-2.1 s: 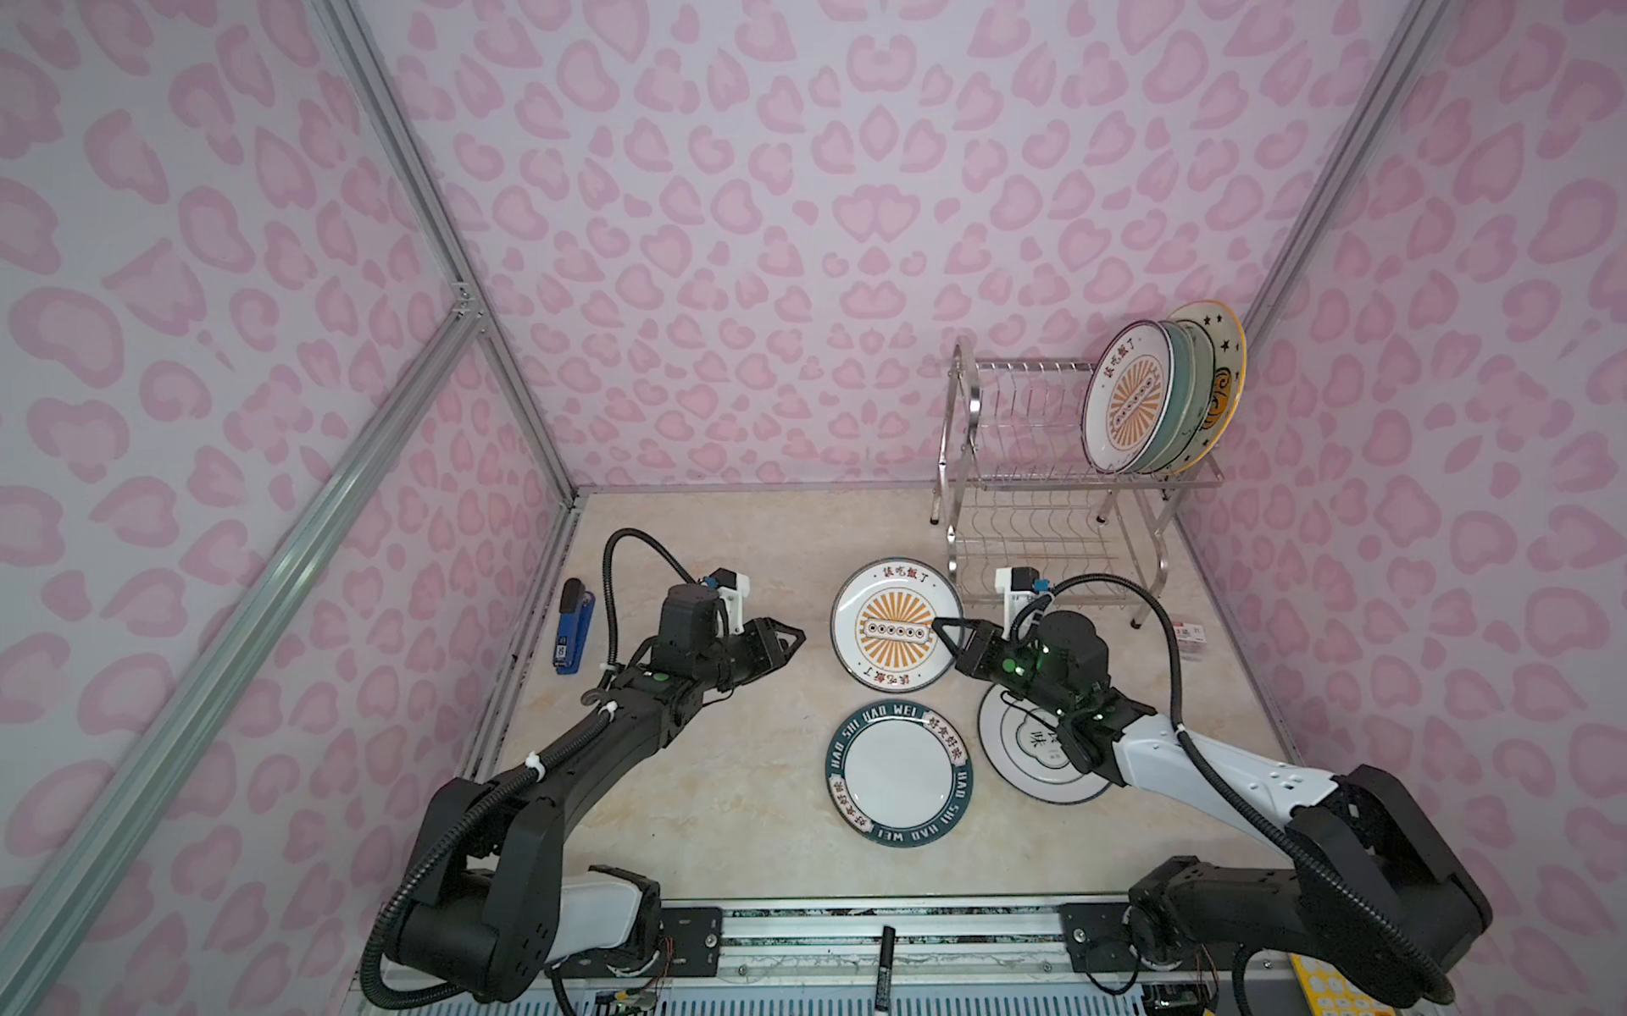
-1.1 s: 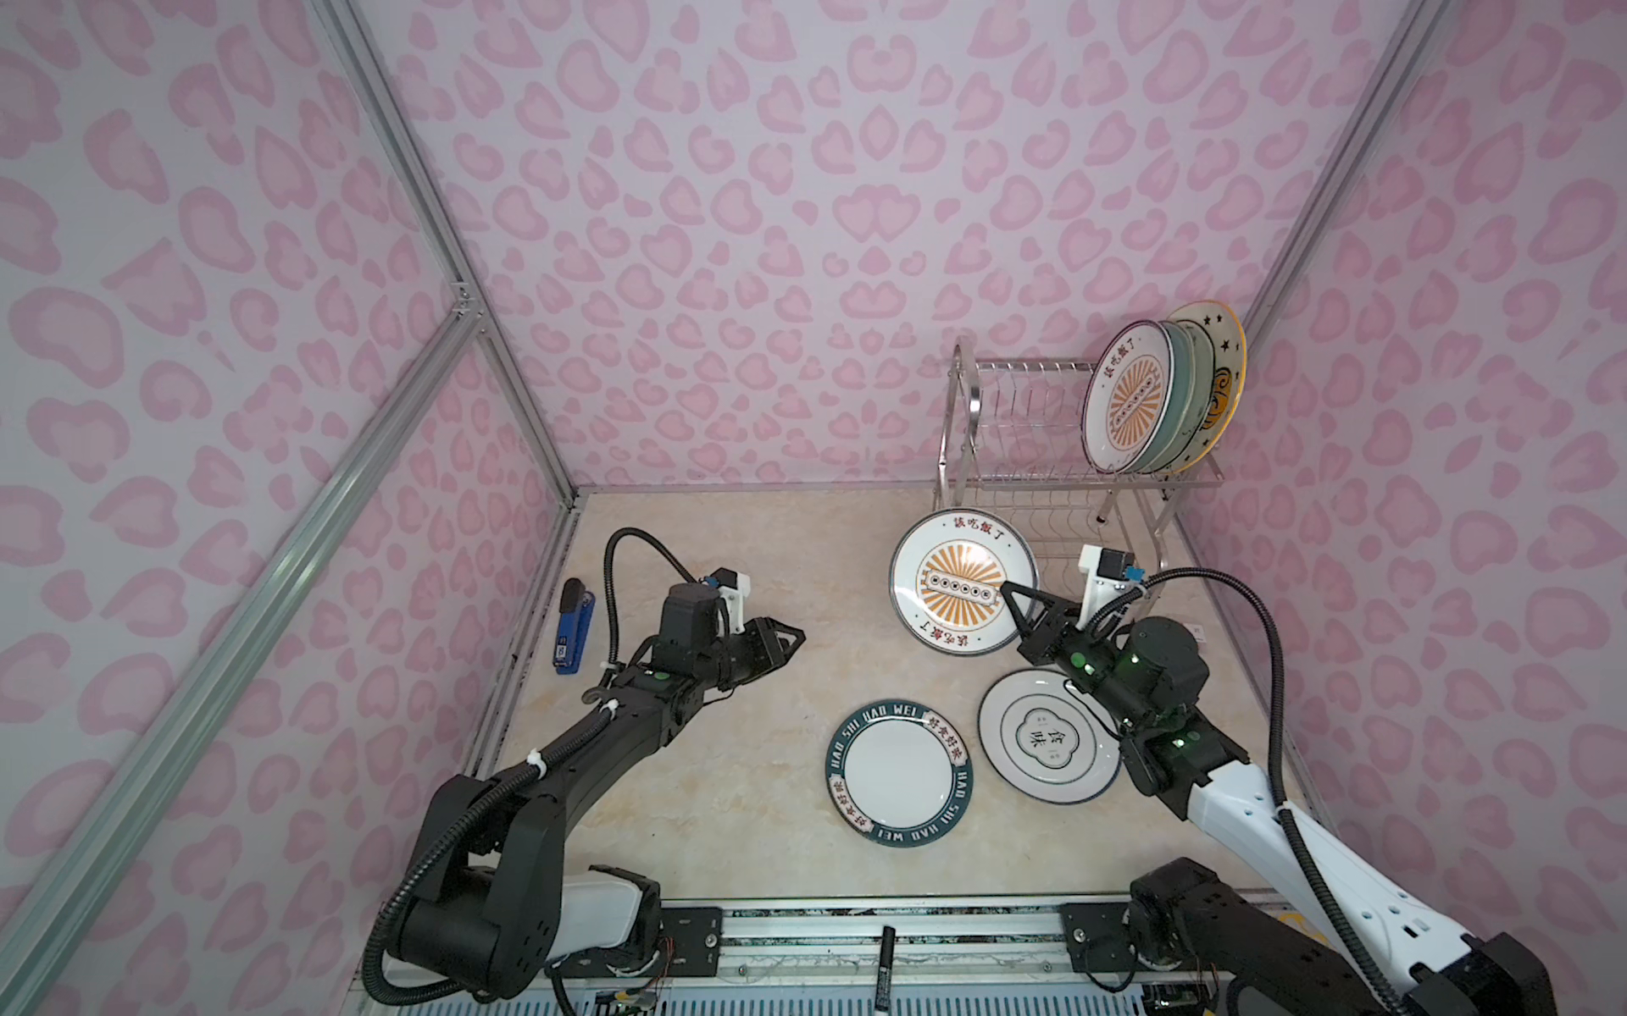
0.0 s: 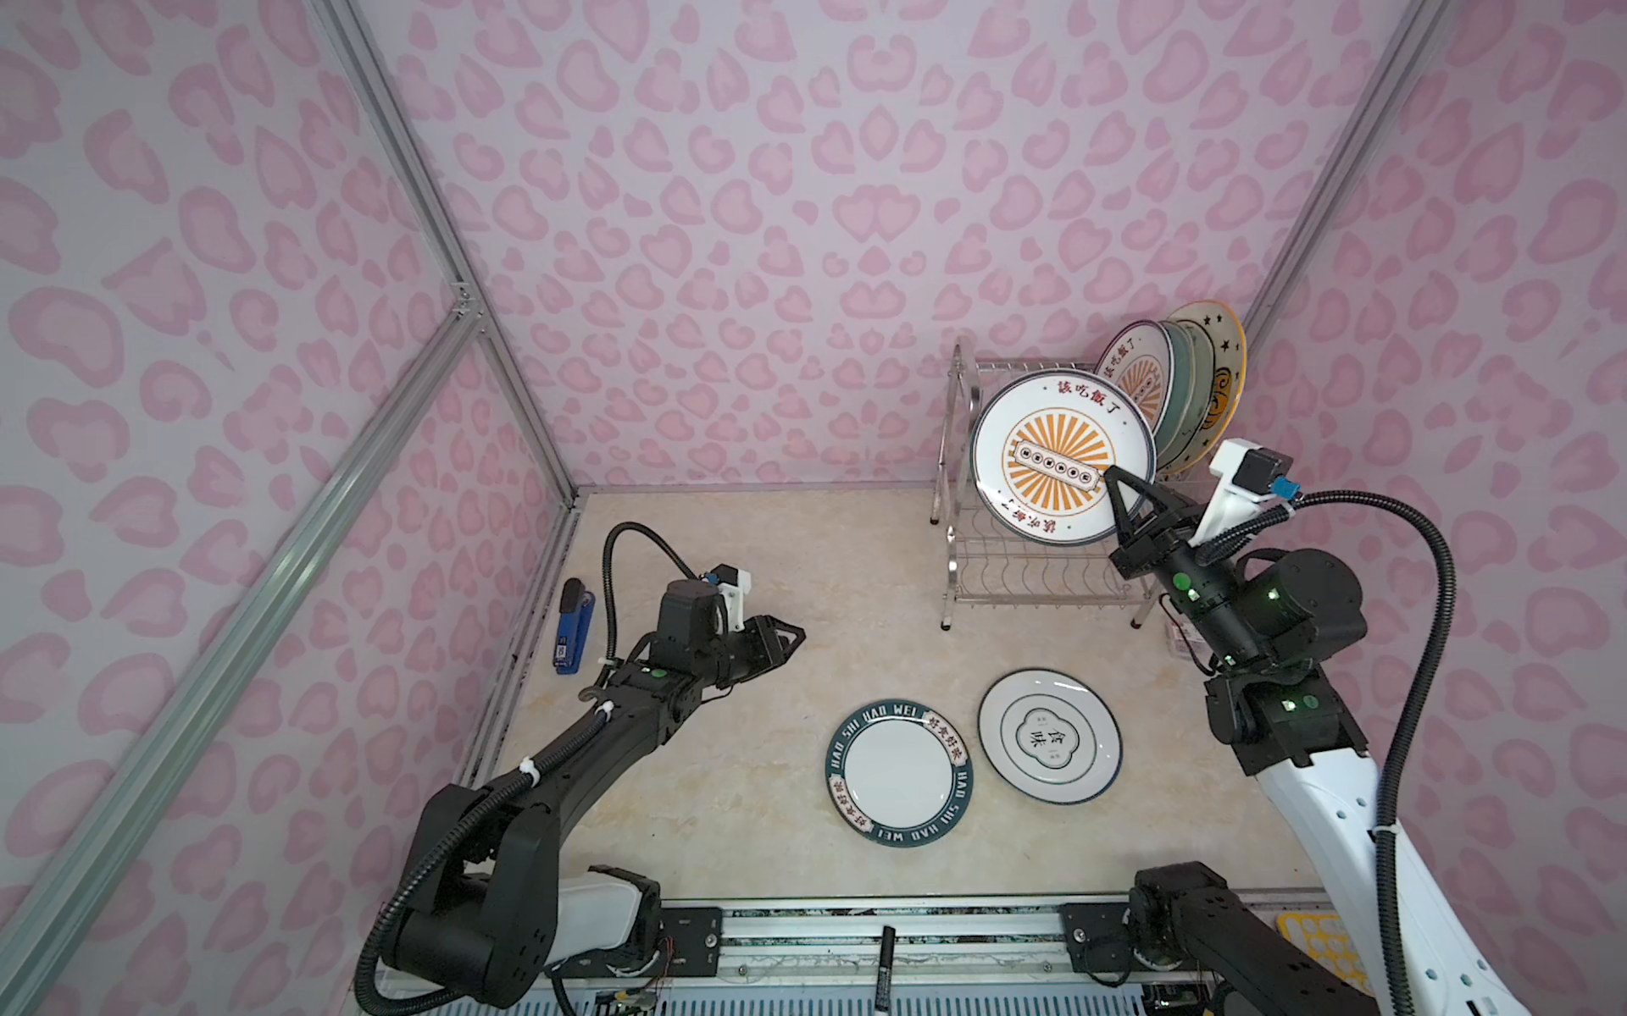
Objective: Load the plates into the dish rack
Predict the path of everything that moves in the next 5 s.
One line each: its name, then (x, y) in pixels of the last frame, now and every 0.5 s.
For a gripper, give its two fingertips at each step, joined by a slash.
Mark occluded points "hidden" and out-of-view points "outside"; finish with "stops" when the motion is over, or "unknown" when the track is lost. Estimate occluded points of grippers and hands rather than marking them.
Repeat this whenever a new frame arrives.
white plate with orange sunburst: (1063, 457) (1095, 389) (1119, 343) (1109, 352) (1094, 369) (1086, 386) (1081, 395) stops
robot's right gripper: (1113, 468)/(1115, 467) (1146, 398)/(1149, 398) (1162, 353)/(1165, 353) (1141, 360)/(1144, 360) (1122, 368)/(1126, 368) (1115, 383)/(1119, 383) (1104, 399)/(1108, 399) stops

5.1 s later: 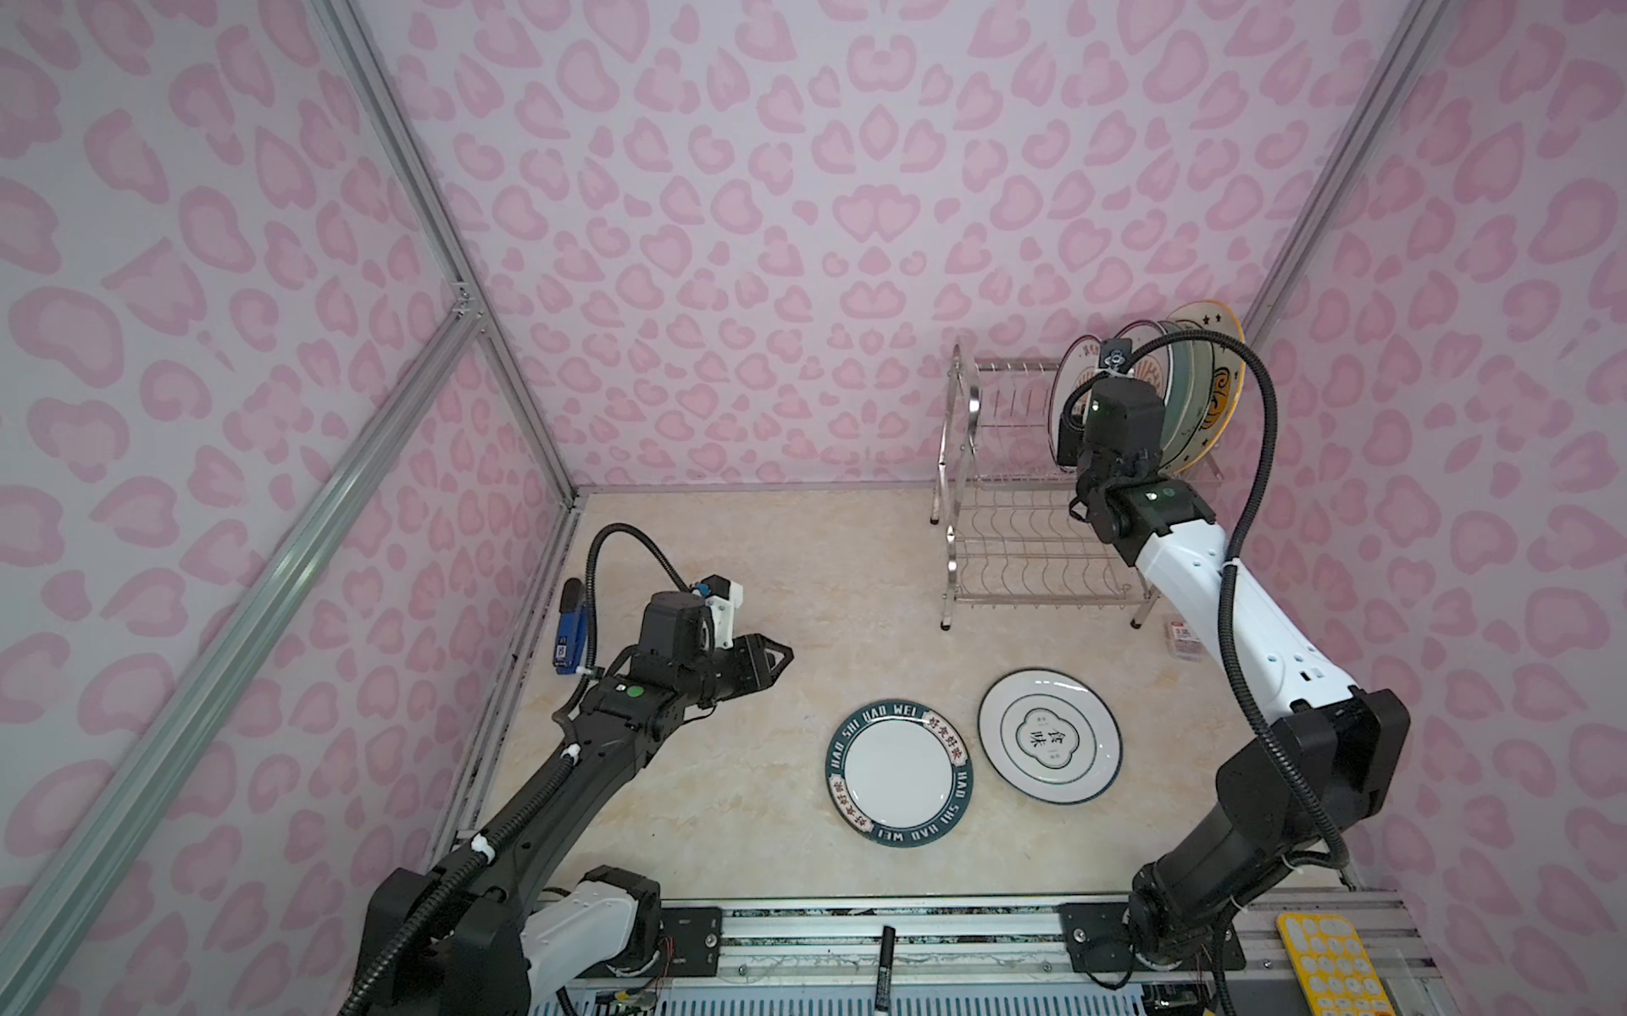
robot's left gripper: (775, 659)/(792, 654) (774, 657)/(792, 651) (774, 656)/(793, 650) (773, 656)/(793, 649) (768, 652)/(789, 645) (770, 652)/(790, 645) (777, 652)/(796, 646) (788, 676)/(805, 670) (798, 748)/(817, 741) (801, 783)/(820, 776) (822, 782)/(840, 776)
robot's right gripper: (1098, 407)/(1110, 407) (1095, 410)/(1116, 410) (1099, 404)/(1126, 404) (1098, 399)/(1143, 398) (1101, 395)/(1159, 396) (1062, 428)/(1126, 424) (1003, 541)/(1054, 536) (978, 637)/(1021, 637) (940, 655)/(977, 654) stops

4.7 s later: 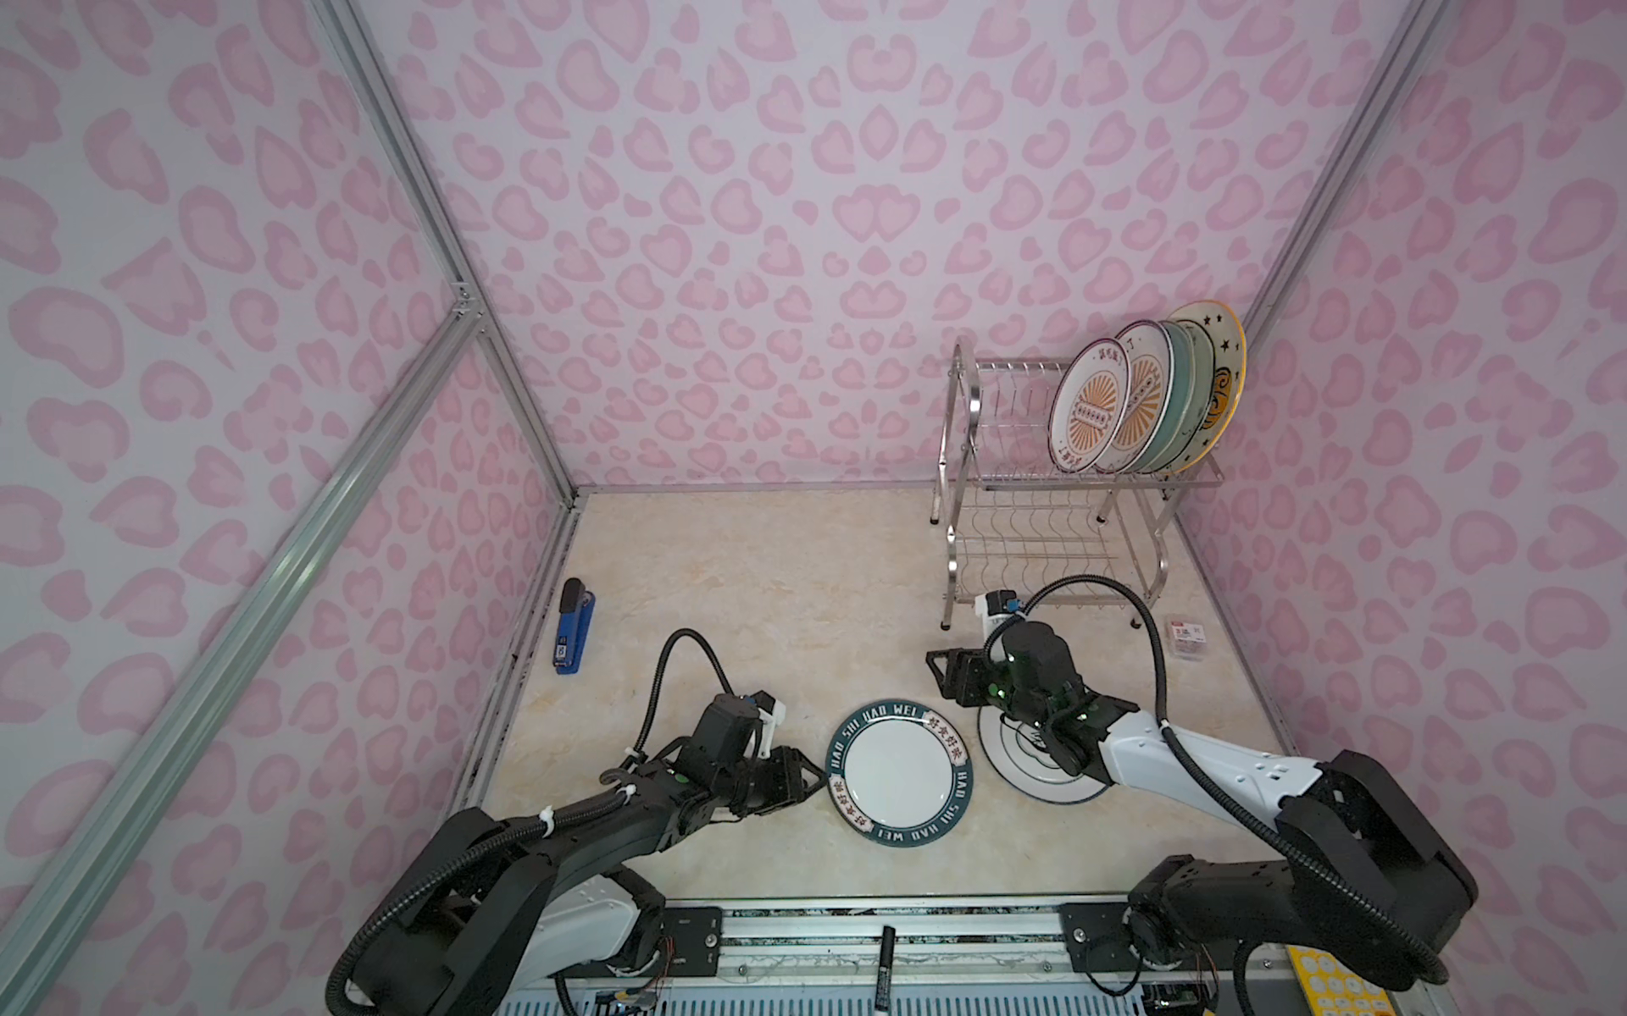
white plate with dark green lettered rim: (897, 772) (900, 772) (900, 772) (904, 771) (904, 757) (894, 734) (866, 711) (853, 669) (852, 645) (853, 636) (855, 632)
robot's left gripper: (808, 787)/(826, 780) (828, 778)/(845, 772) (833, 772)/(843, 768) (844, 765)/(846, 764) (849, 755)/(852, 755) (834, 731)/(837, 730) (805, 713)/(807, 712) (790, 673)/(792, 672) (792, 649)/(794, 648) stops
robot's right gripper: (929, 657)/(966, 656) (930, 656)/(967, 655) (933, 657)/(970, 656) (933, 658)/(970, 657) (934, 655)/(971, 654) (943, 644)/(981, 643) (944, 643)/(982, 643) (936, 632)/(970, 633) (928, 627)/(955, 631) (919, 628)/(943, 633) (903, 633)/(917, 636)

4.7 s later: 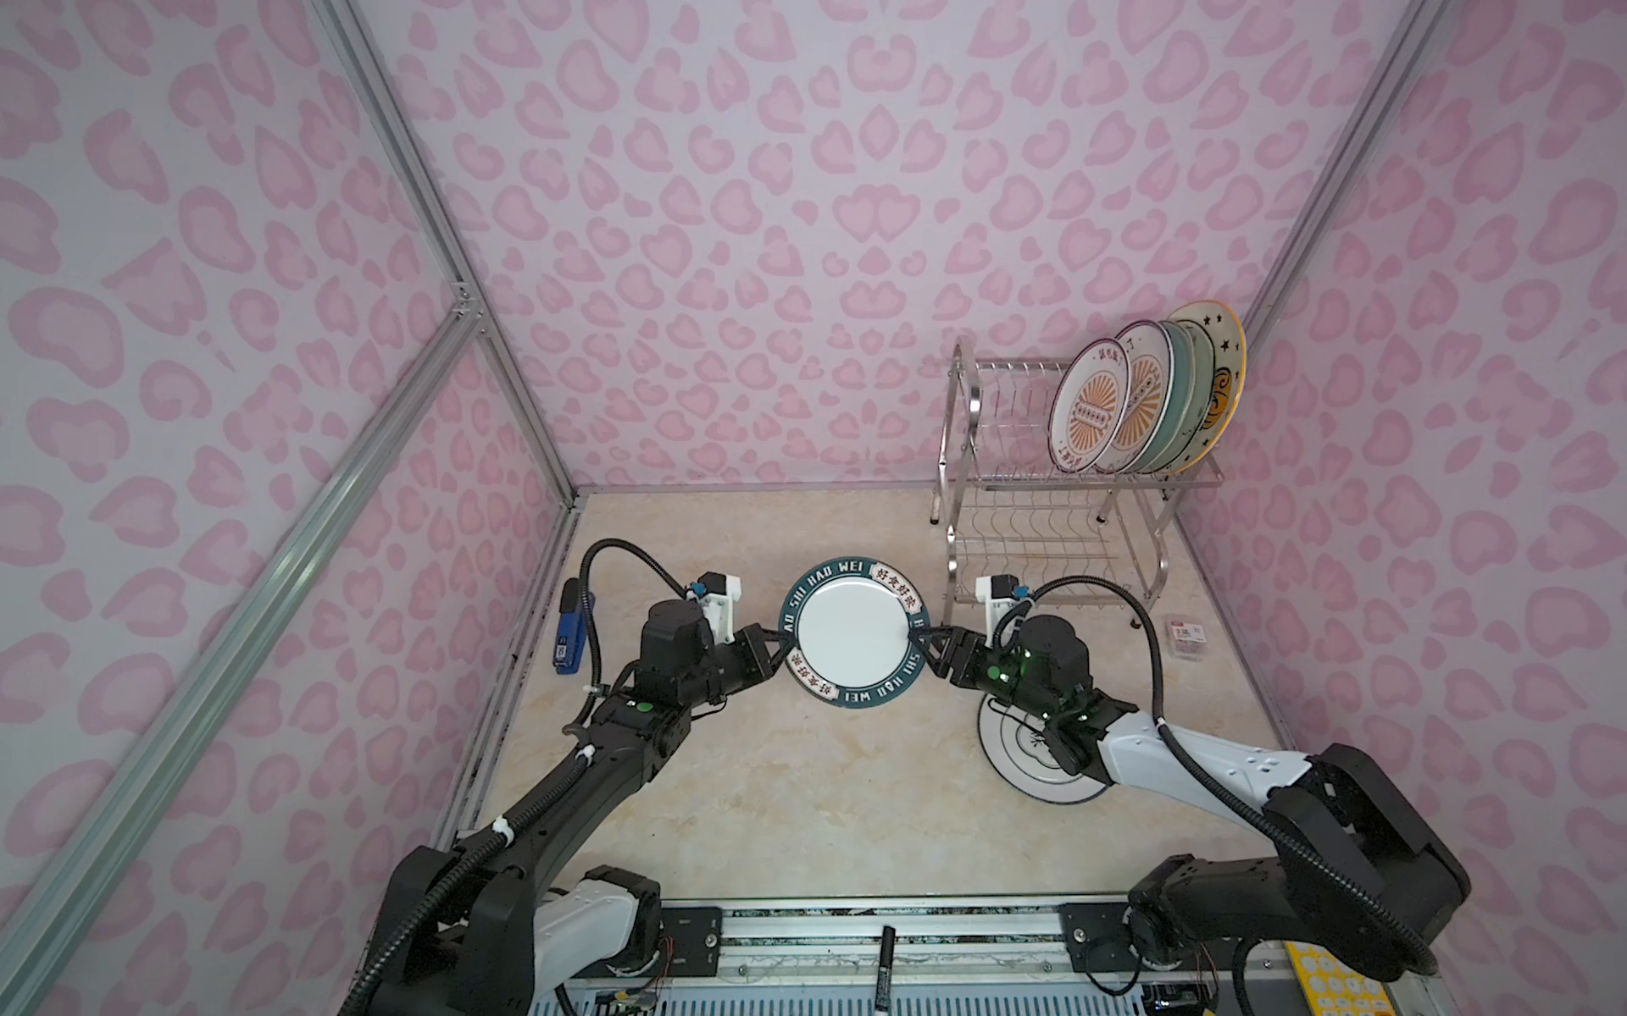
white plate with dark green lettered rim: (854, 632) (856, 632) (856, 632) (854, 628) (850, 635) (847, 639) (849, 636) (847, 628) (848, 620) (885, 601) (954, 561)
robot's right gripper: (911, 632)/(931, 637) (899, 631)/(910, 634) (902, 633)/(905, 634) (902, 629)/(903, 629) (898, 633)/(899, 633) (894, 632)/(896, 632) (894, 632)/(901, 634) (881, 637)/(884, 639) (879, 633)/(880, 634) (926, 604)/(927, 604) (1005, 571)/(1007, 571)

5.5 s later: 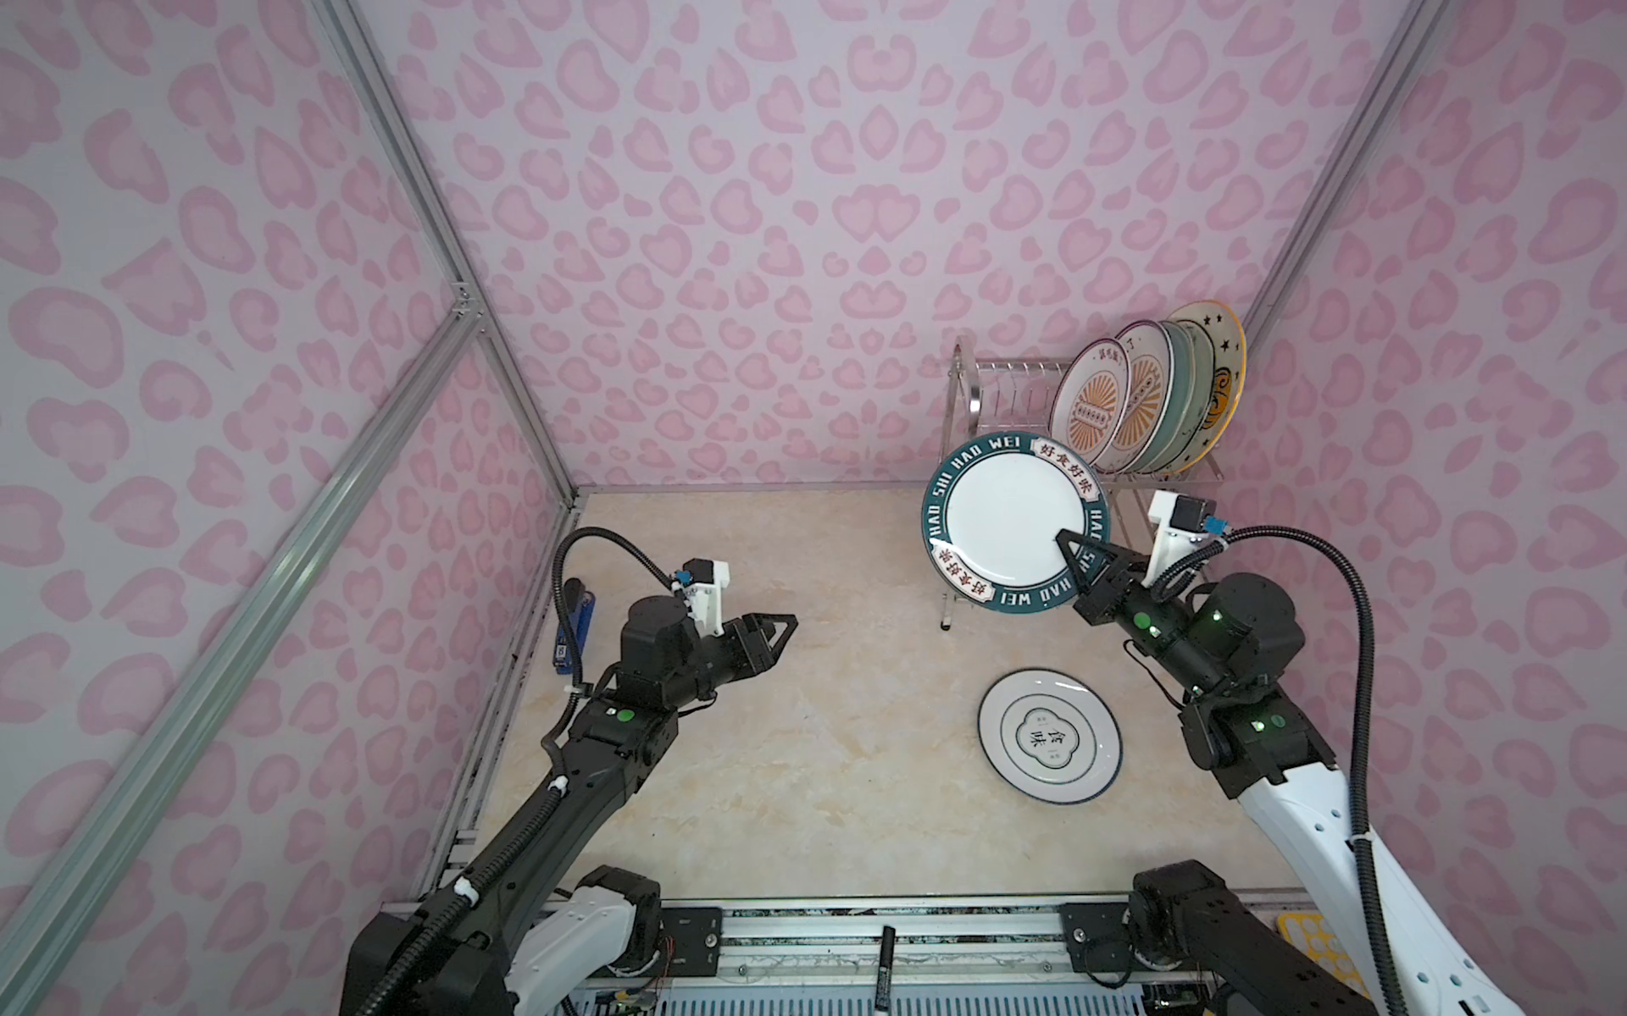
white plate with dark green lettered rim: (1014, 521) (1049, 473) (1069, 419) (1079, 384) (1055, 374) (1054, 377) (1051, 385) (1048, 392) (1053, 394) stops
robot's right gripper: (1062, 532)/(1065, 532) (1099, 492)/(1102, 492) (1118, 432)/(1123, 432) (1116, 398)/(1121, 399) (1086, 382)/(1092, 382) (1087, 385)/(1092, 385) (1086, 392)/(1091, 392) (1080, 400)/(1084, 400) stops

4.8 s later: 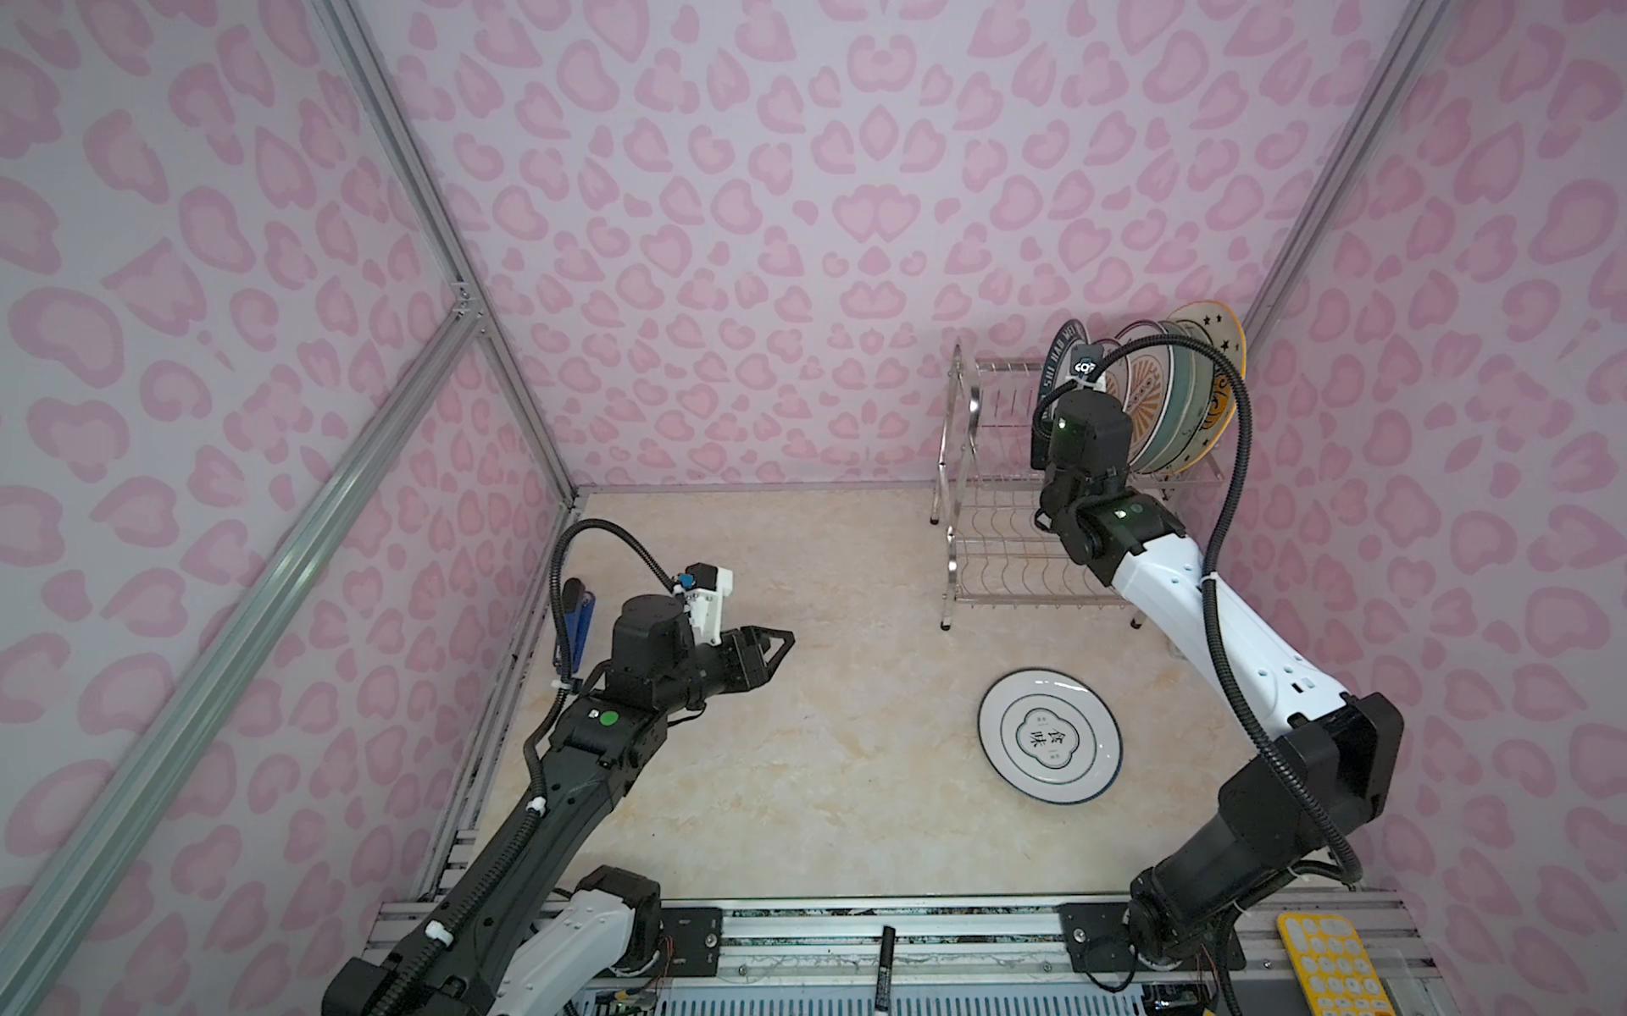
robot's left gripper: (770, 641)/(792, 637) (769, 643)/(791, 639) (767, 642)/(791, 638) (766, 642)/(792, 637) (766, 642)/(792, 637) (772, 638)/(798, 633) (785, 654)/(811, 648) (869, 662)/(894, 658) (942, 697)/(966, 693) (981, 730)/(1004, 725) (991, 727)/(999, 725)
robot's right gripper: (1077, 405)/(1092, 406) (1081, 405)/(1099, 405) (1085, 404)/(1108, 405) (1095, 404)/(1122, 406) (1109, 407)/(1138, 409) (1068, 434)/(1095, 430) (1032, 573)/(1053, 569) (1051, 666)/(1069, 668) (1078, 672)/(1095, 679) stops

